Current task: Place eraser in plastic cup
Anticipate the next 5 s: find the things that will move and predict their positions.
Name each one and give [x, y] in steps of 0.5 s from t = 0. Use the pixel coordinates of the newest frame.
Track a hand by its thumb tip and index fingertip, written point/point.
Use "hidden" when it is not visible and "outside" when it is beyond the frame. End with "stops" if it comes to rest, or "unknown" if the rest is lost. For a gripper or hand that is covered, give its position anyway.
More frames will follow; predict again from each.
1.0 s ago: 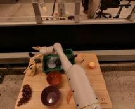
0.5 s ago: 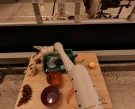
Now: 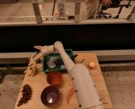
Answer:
white plastic cup: hidden hidden hidden hidden hidden hidden hidden hidden hidden [107, 89] [95, 77]
human hand: outside outside outside outside outside outside outside outside outside [109, 92]/[108, 95] [96, 80]/[97, 84]

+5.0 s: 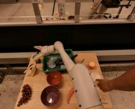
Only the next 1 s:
human hand: [96, 80]/[97, 84] [104, 70]/[105, 74] outside

